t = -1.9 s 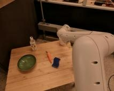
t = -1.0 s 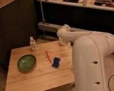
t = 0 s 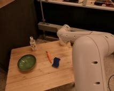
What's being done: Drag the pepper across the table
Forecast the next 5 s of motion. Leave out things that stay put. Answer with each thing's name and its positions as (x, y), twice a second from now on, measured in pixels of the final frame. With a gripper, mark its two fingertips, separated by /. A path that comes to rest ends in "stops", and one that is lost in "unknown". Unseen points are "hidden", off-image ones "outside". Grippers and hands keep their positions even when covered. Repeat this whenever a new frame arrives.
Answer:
robot's right gripper: (68, 47)/(63, 40) (68, 47)/(63, 40) (68, 47)/(63, 40) (68, 47)/(63, 40) (71, 52)/(63, 44) (70, 55)/(62, 47) (66, 52)/(56, 45) (59, 50)/(47, 50) (58, 52)/(46, 53) (58, 52)/(46, 52) (54, 51)/(43, 52)

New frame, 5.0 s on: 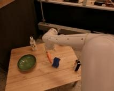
orange carrot-shaped pepper: (49, 57) (49, 57) (49, 57) (49, 57) (49, 57) (49, 57) (49, 57) (48, 57) (48, 58) (46, 60) (46, 61)
robot's right gripper: (54, 51)/(43, 52) (49, 51)/(39, 54) (52, 52)/(42, 54) (52, 53)/(42, 55) (50, 54)/(43, 56) (50, 55)/(44, 57) (49, 55)/(45, 56) (49, 55)/(45, 56) (48, 56)/(44, 57) (47, 57)/(43, 59) (46, 59)/(42, 60)

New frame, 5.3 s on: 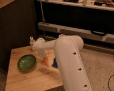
orange carrot-shaped pepper: (46, 61) (47, 64) (48, 66) (47, 69) (46, 71) (46, 72) (45, 74) (45, 75) (45, 77) (45, 80) (45, 84)
robot's right gripper: (46, 59)/(42, 60) (48, 61)/(44, 63) (48, 63)/(44, 65) (46, 65)/(42, 67) (46, 67)/(42, 69) (45, 69)/(41, 72) (44, 70)/(40, 72) (44, 71)/(40, 74) (44, 73)/(40, 76) (45, 76)/(41, 79) (45, 79)/(40, 83)

